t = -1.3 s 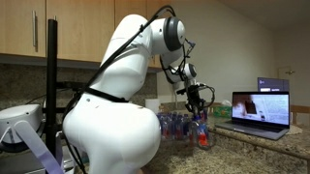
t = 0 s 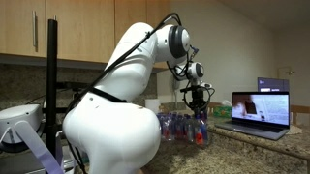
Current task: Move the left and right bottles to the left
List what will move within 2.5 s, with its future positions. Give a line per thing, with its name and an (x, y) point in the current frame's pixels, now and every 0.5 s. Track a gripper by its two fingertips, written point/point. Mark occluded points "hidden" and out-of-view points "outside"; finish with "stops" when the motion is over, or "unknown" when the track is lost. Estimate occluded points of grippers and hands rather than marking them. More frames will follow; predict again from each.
clear water bottle with blue cap and red flower label: (200, 131) (210, 139) (221, 146) (228, 151) stops
clear water bottle with blue cap and red flower label: (193, 129) (193, 129) (193, 129) (192, 131) (194, 141) (193, 142)
gripper: (201, 118)/(197, 118) (204, 118)/(198, 118) (204, 116)/(193, 117) (197, 115)/(187, 117) (188, 111)/(178, 113) (188, 103)/(177, 106)

